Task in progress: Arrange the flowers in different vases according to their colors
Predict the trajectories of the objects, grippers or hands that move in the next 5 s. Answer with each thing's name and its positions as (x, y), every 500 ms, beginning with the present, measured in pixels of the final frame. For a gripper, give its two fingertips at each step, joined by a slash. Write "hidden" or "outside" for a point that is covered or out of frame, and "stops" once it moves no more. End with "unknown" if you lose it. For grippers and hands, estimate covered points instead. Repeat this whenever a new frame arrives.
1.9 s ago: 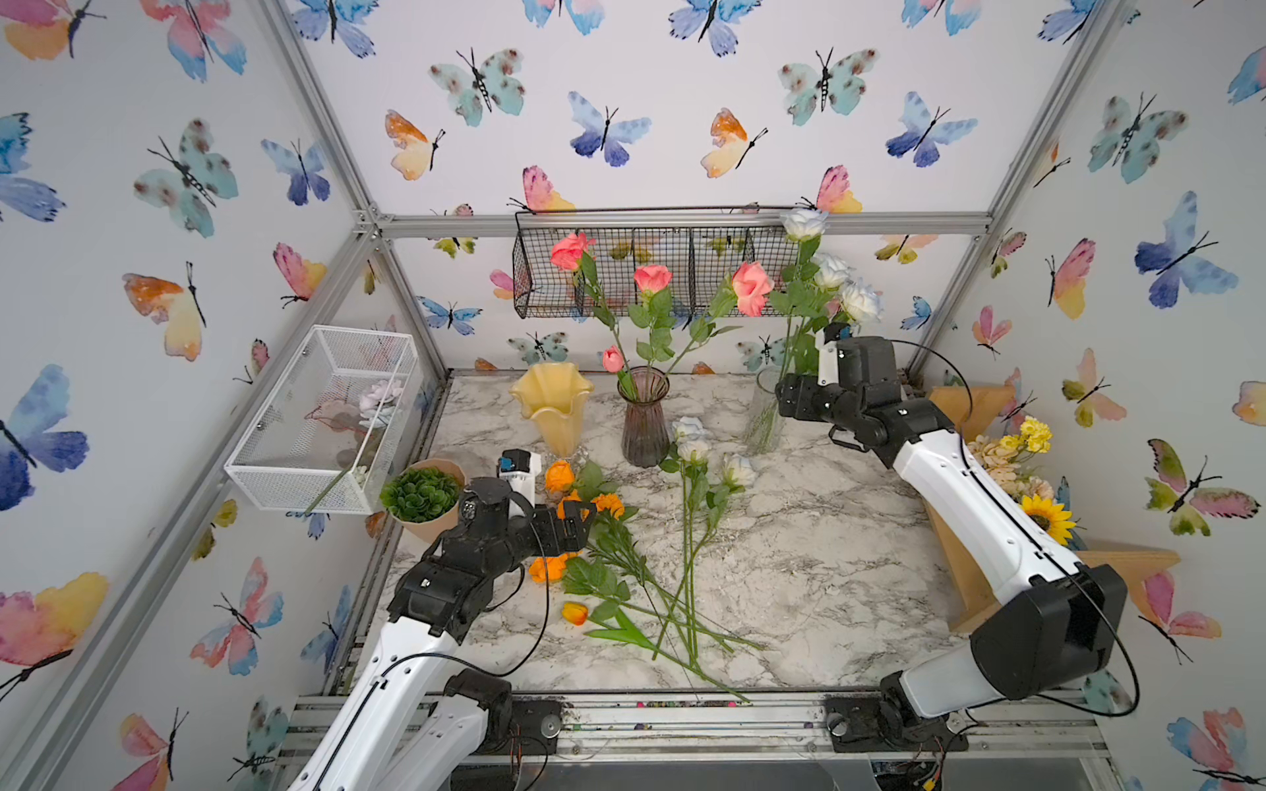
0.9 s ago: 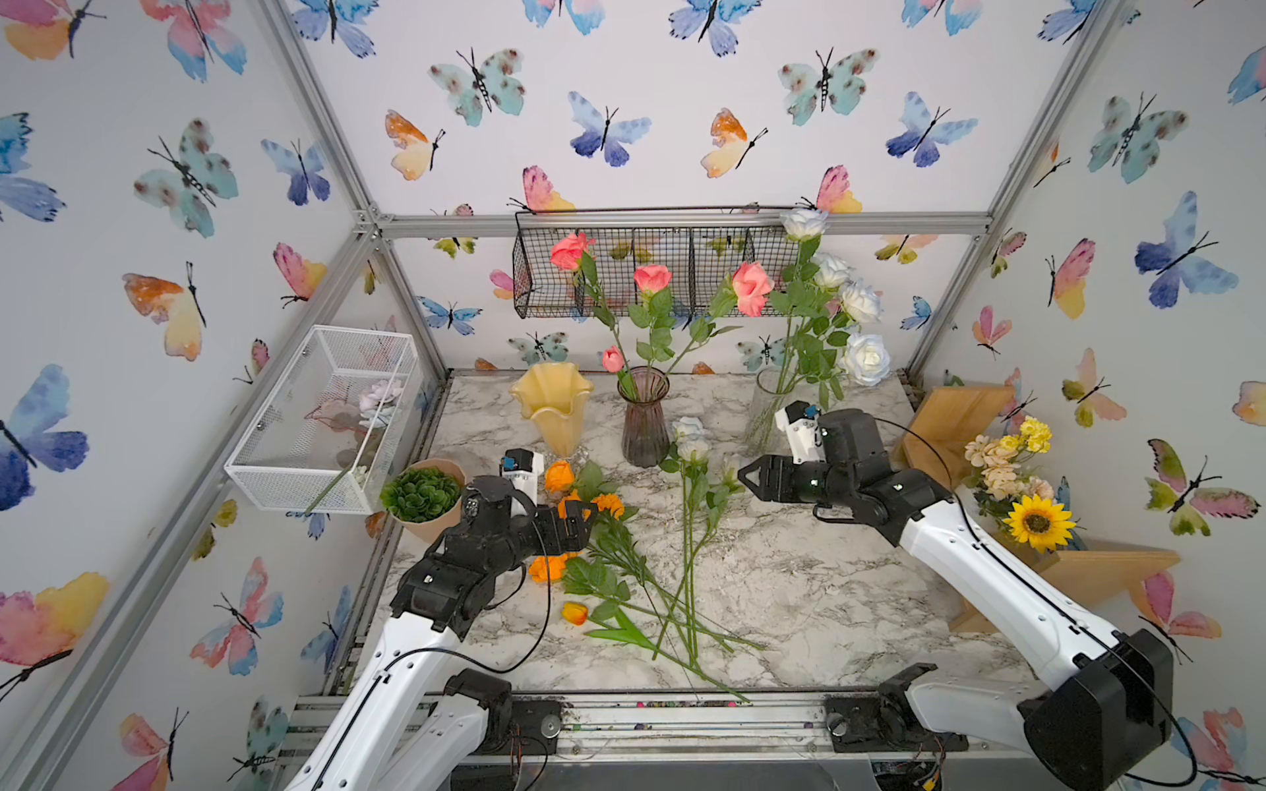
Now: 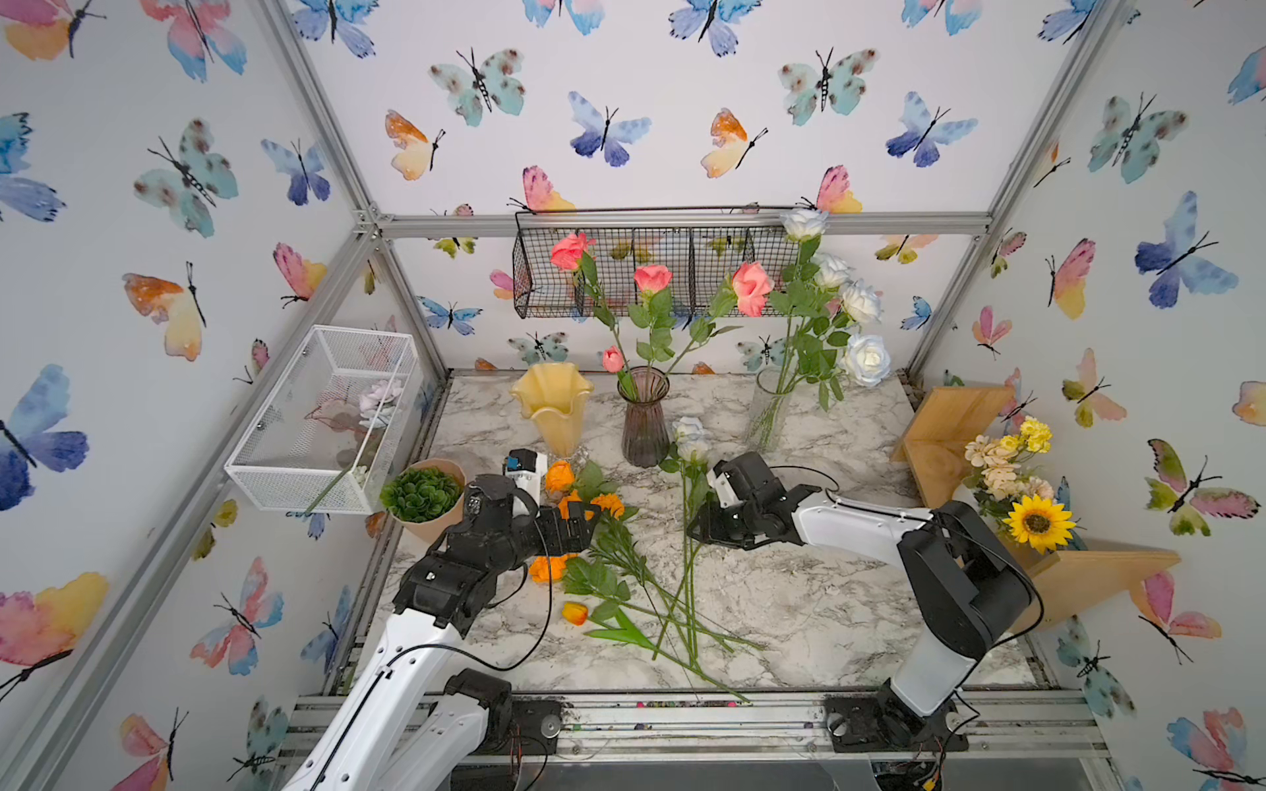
white rose with cream centre: (692, 522) (692, 520) (691, 518) (690, 516) (700, 496) (710, 481) (720, 469) stops
robot's left gripper: (552, 511)/(598, 508) (551, 510)/(598, 508) (551, 510)/(598, 508) (551, 510)/(597, 508) (551, 510)/(597, 508) (551, 510)/(597, 508) (557, 510)/(602, 510) (653, 536)/(692, 550) (682, 539)/(715, 549) (706, 530)/(726, 535) (719, 529)/(726, 531)
robot's right gripper: (688, 532)/(704, 535) (687, 534)/(696, 536) (685, 530)/(692, 532) (685, 516)/(687, 516) (692, 494)/(694, 495) (703, 477)/(706, 478) (717, 471)/(719, 472) stops

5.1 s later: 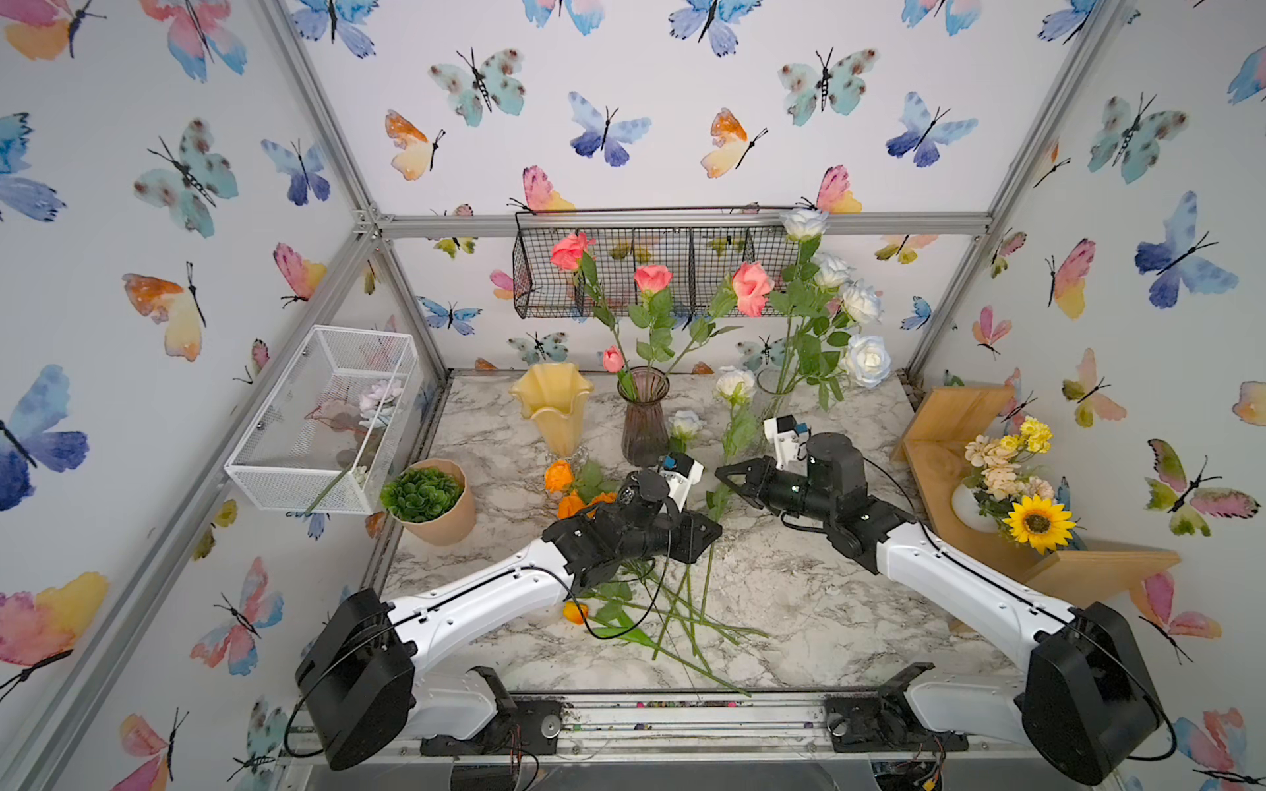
white rose with cream centre: (724, 467) (726, 467) (727, 467) (727, 467) (724, 468) (744, 444) (800, 388) (845, 322) (862, 284) (855, 280) (842, 286)
robot's left gripper: (720, 529)/(725, 530) (720, 529)/(721, 529) (714, 529)/(714, 529) (704, 540)/(705, 540) (703, 540)/(703, 541) (689, 537)/(710, 547) (633, 508)/(682, 527) (571, 500)/(628, 514) (547, 512)/(604, 525) (537, 514)/(596, 525) (535, 514)/(594, 524)
robot's right gripper: (718, 472)/(719, 474) (714, 468)/(721, 475) (715, 465)/(728, 474) (722, 443)/(736, 450) (721, 438)/(731, 445) (728, 441)/(730, 442) (792, 377)/(795, 377) (859, 273)/(862, 273) (872, 245)/(875, 246) (850, 244)/(853, 245) (835, 256)/(837, 256)

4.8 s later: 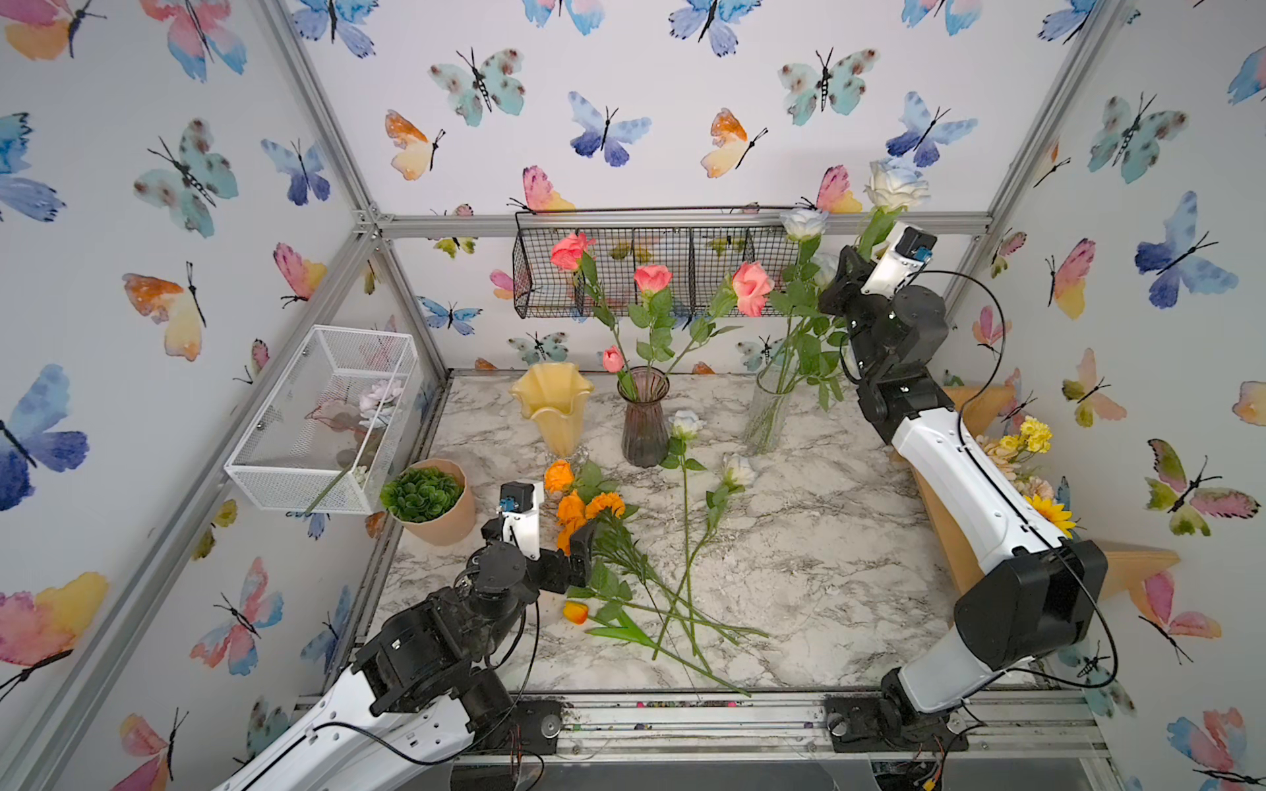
white rose with cream centre: (847, 283) (835, 291) (837, 301) (827, 314) (817, 328) stops
robot's right gripper: (843, 249)/(845, 250) (830, 261)/(833, 261) (804, 259)/(846, 265) (793, 269)/(830, 273) (790, 287)/(826, 289) (798, 298)/(835, 303) (748, 386)/(778, 389) (697, 492)/(718, 494) (677, 492)/(695, 493) (679, 487)/(690, 488) (688, 486)/(690, 486)

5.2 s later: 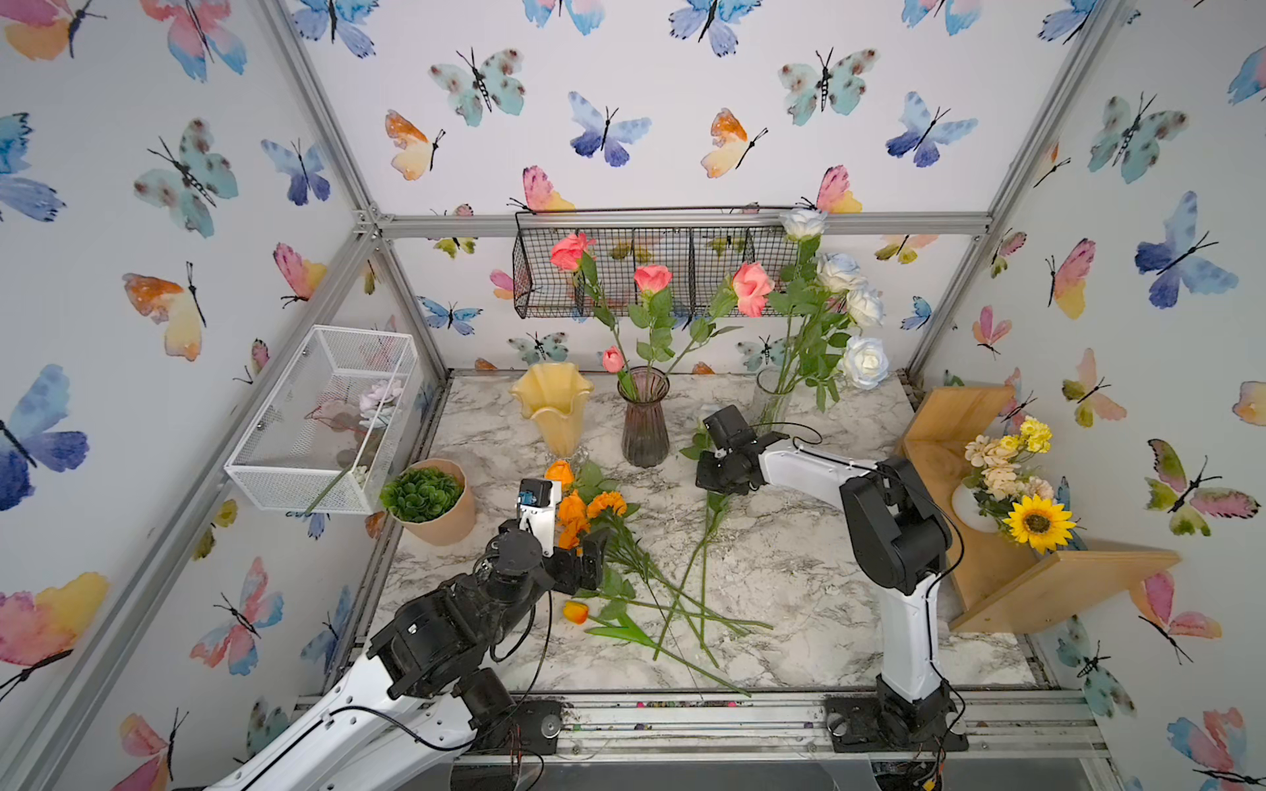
pale blue-white rose: (706, 502) (712, 463) (719, 437) (737, 420) (767, 389) (808, 342) (882, 253) (876, 237) (853, 252) (830, 268) (816, 285)
robot's right gripper: (706, 480)/(708, 480) (712, 432)/(714, 433) (721, 397)/(723, 397) (742, 380)/(744, 381) (764, 384)/(766, 385) (805, 339)/(808, 340) (868, 266)/(871, 267) (876, 221)/(879, 222) (853, 226)/(856, 226) (830, 253)/(833, 254) (806, 249)/(843, 256)

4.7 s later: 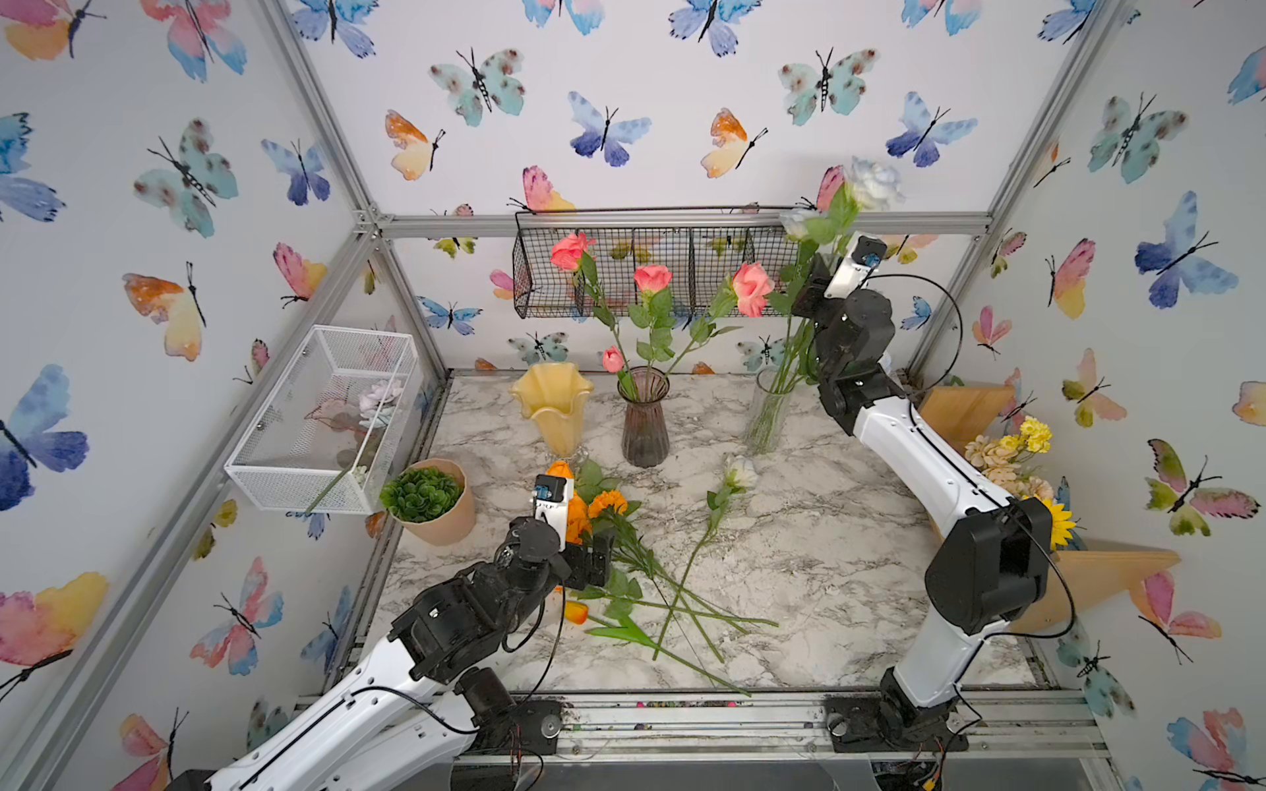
pale blue-white rose: (823, 273) (813, 291) (807, 304) stops
white rose with broad leaves: (704, 538) (704, 538) (704, 538) (704, 538) (704, 538) (704, 538) (704, 538) (702, 538) (702, 502) (710, 431) (719, 359)
robot's left gripper: (558, 520)/(614, 531) (557, 519)/(613, 530) (557, 519)/(613, 529) (611, 515)/(656, 526) (684, 519)/(724, 532) (703, 526)/(731, 538) (706, 529)/(724, 538) (714, 525)/(718, 527) (720, 487)/(720, 488) (735, 413)/(735, 413) (739, 338)/(739, 338)
robot's right gripper: (813, 255)/(836, 259) (812, 239)/(850, 248) (837, 251)/(876, 262) (817, 380)/(845, 386) (799, 484)/(827, 493) (794, 494)/(821, 503) (792, 493)/(818, 501) (791, 491)/(817, 500) (793, 484)/(818, 493) (804, 477)/(828, 485) (816, 466)/(837, 472)

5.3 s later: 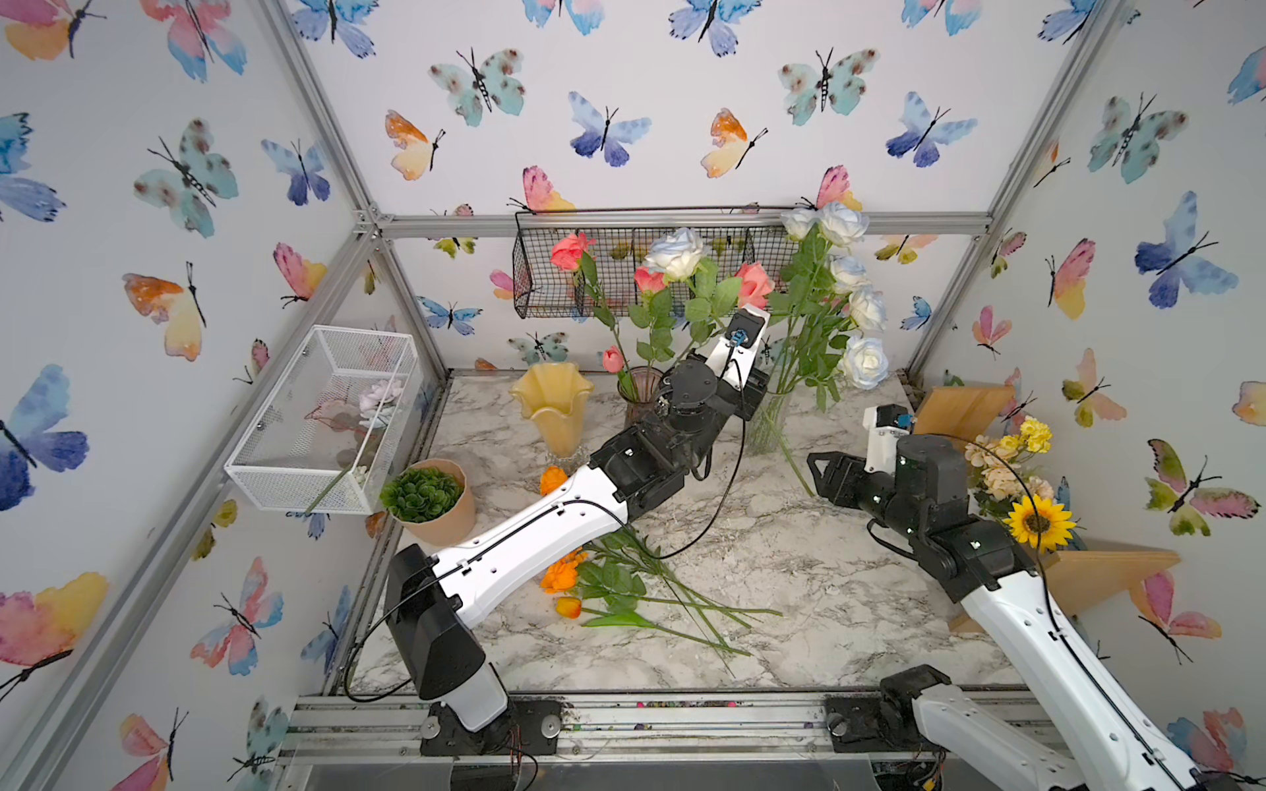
white rose with broad leaves: (726, 336) (696, 368) (696, 399) (710, 404) (725, 398) (770, 369) (828, 320) (872, 280) (864, 278) (855, 288) (851, 308)
robot's left gripper: (751, 337)/(751, 337) (730, 361)/(730, 361) (734, 389)/(734, 389) (744, 394)/(744, 394) (720, 381)/(772, 414) (633, 391)/(696, 419) (570, 435)/(634, 452) (706, 425)/(757, 453) (786, 430)/(814, 449) (803, 436)/(812, 441) (780, 454)/(781, 454)
robot's right gripper: (808, 457)/(835, 463) (764, 444)/(783, 442) (743, 429)/(751, 427) (738, 429)/(742, 429) (742, 428)/(743, 428) (770, 430)/(771, 429) (827, 351)/(829, 350) (849, 318)/(851, 318) (837, 339)/(838, 339) (829, 343)/(830, 343) (794, 342)/(813, 346)

